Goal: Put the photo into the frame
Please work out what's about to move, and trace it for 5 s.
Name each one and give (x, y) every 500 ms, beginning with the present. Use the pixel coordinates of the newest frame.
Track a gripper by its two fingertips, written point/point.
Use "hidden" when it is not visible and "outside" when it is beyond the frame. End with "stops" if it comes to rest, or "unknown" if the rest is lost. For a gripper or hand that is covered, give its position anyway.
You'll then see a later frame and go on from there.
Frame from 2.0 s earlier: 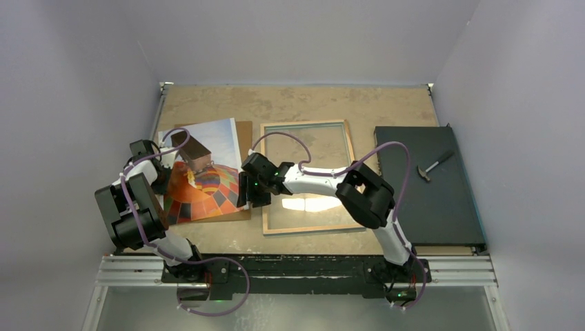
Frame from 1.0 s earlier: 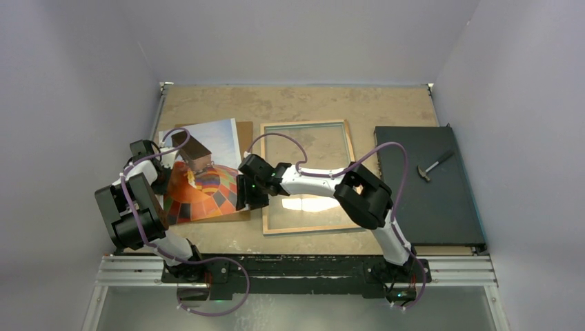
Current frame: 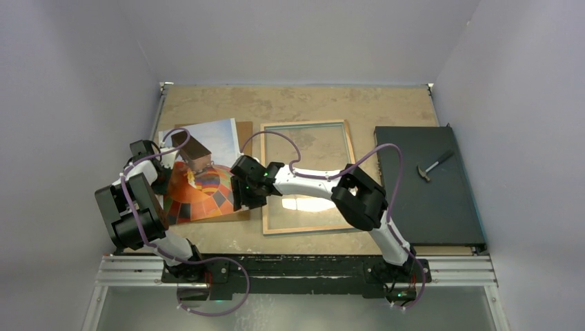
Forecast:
robot's left gripper: (159, 193)/(161, 193) (159, 193)/(161, 193) (159, 193)/(161, 193) (159, 193)/(161, 193) (159, 193)/(161, 193) (159, 193)/(161, 193) (159, 193)/(161, 193) (139, 168)/(146, 169) (142, 172)/(146, 172) (151, 171)/(154, 171) (158, 168)/(161, 169)
robot's right gripper: (236, 209)/(250, 207) (235, 209)/(250, 207) (234, 211)/(249, 207) (234, 212)/(248, 209) (229, 212)/(243, 209) (223, 208)/(238, 207) (229, 206)/(243, 207) (234, 164)/(251, 164) (235, 162)/(255, 163) (232, 162)/(253, 164) (226, 164)/(246, 167)

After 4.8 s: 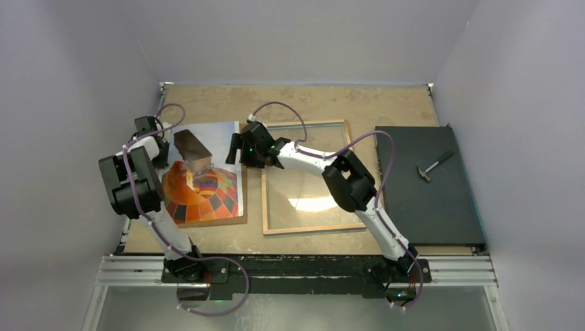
robot's left gripper: (157, 168)/(160, 168) (159, 170)/(162, 170) (161, 171)/(164, 171) (163, 171)/(166, 172) (166, 171)/(169, 171) (194, 165)/(197, 165) stops
robot's right gripper: (227, 163)/(247, 166) (227, 167)/(246, 171) (228, 166)/(246, 171) (228, 166)/(246, 171) (231, 166)/(249, 170) (222, 172)/(239, 176) (222, 172)/(239, 177) (223, 180)/(241, 182) stops

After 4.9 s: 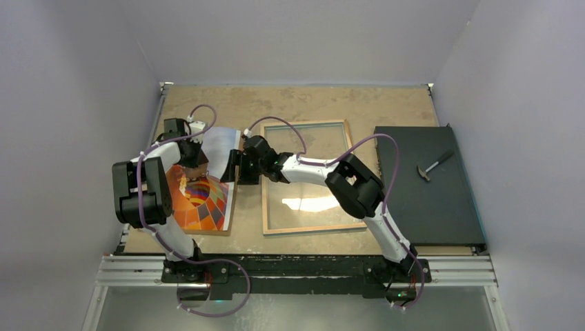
hot-air balloon photo: (196, 177) (196, 177) (196, 177) (195, 177) (194, 177) (193, 176) (192, 173) (209, 146) (285, 112) (315, 146) (306, 174)
robot's left gripper: (195, 165)/(197, 166) (195, 165)/(197, 166) (195, 165)/(197, 166) (195, 165)/(197, 166) (195, 165)/(197, 166) (194, 169)/(195, 169) (177, 164)/(184, 164) (159, 132)/(182, 134) (174, 154)/(195, 157) stops
robot's right gripper: (222, 181)/(237, 183) (221, 181)/(236, 184) (220, 182)/(234, 185) (217, 182)/(230, 187) (215, 177)/(224, 183) (218, 174)/(223, 177) (224, 172)/(224, 172) (225, 139)/(225, 139) (297, 118)/(297, 118) (290, 142)/(290, 142) (273, 177)/(273, 177)

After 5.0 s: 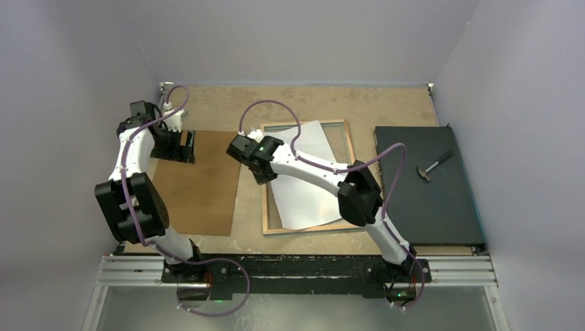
robot's left gripper: (173, 158)/(194, 161) (173, 160)/(195, 163) (174, 160)/(195, 163) (174, 161)/(196, 164) (174, 161)/(196, 164) (174, 161)/(196, 164) (167, 158)/(189, 161) (124, 167)/(145, 170) (133, 177)/(149, 179) (143, 179)/(151, 180) (156, 179)/(158, 179)
robot's right gripper: (271, 177)/(271, 177) (279, 177)/(279, 177) (272, 169)/(272, 169) (278, 172)/(278, 172) (275, 171)/(275, 171) (264, 175)/(276, 174) (248, 176)/(268, 173) (223, 181)/(244, 181) (224, 179)/(244, 181) (218, 176)/(237, 180) (223, 169)/(239, 176)

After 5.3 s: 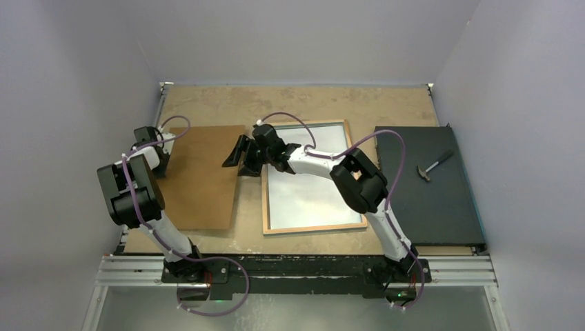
brown backing board: (197, 176) (190, 170) (196, 172) (216, 140) (239, 112) (263, 91) (259, 102) (254, 115) (249, 125) (247, 133) (247, 140)
robot's left gripper: (158, 179)/(159, 179) (161, 177)/(162, 177) (166, 176)/(167, 177) (185, 134)/(199, 139) (199, 141)/(211, 158) (200, 136)/(211, 157) (209, 128)/(217, 146) (215, 136)/(217, 145) (215, 138)/(216, 139) (217, 142)/(217, 143) (219, 155)/(219, 156)
robot's right gripper: (223, 166)/(237, 173) (201, 157)/(210, 163) (215, 169)/(216, 170) (230, 148)/(230, 148) (262, 104)/(262, 104) (283, 89)/(283, 89) (284, 102)/(284, 102) (281, 112)/(281, 112) (277, 120)/(280, 128) (275, 137)/(291, 148) (302, 148)/(320, 131)

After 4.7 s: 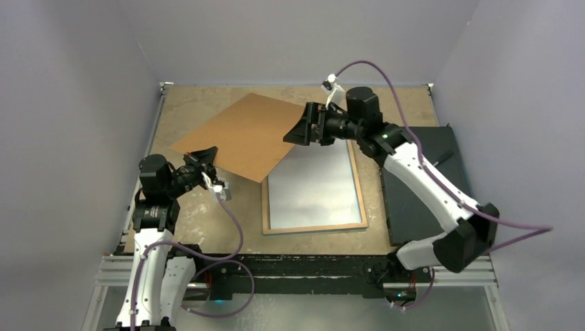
brown backing board: (247, 136) (248, 143) (248, 143) (249, 141) (247, 135) (250, 122) (291, 117) (305, 124) (308, 149) (294, 149) (289, 150)
robot's left gripper: (217, 147)/(217, 149) (218, 153)/(218, 154) (218, 153)/(218, 154) (217, 150)/(218, 151) (216, 138)/(217, 142) (164, 84)/(193, 102) (162, 81)/(197, 101) (186, 103)/(213, 120) (196, 128)/(218, 140) (197, 132)/(217, 140) (201, 130)/(221, 136)
robot's right gripper: (285, 138)/(303, 137) (306, 157)/(321, 131) (300, 157)/(306, 136) (288, 148)/(290, 143) (289, 146)/(289, 146) (279, 138)/(279, 138) (293, 92)/(293, 92) (313, 92)/(313, 92) (329, 117)/(329, 117) (325, 115)/(325, 115) (320, 117)/(320, 117)

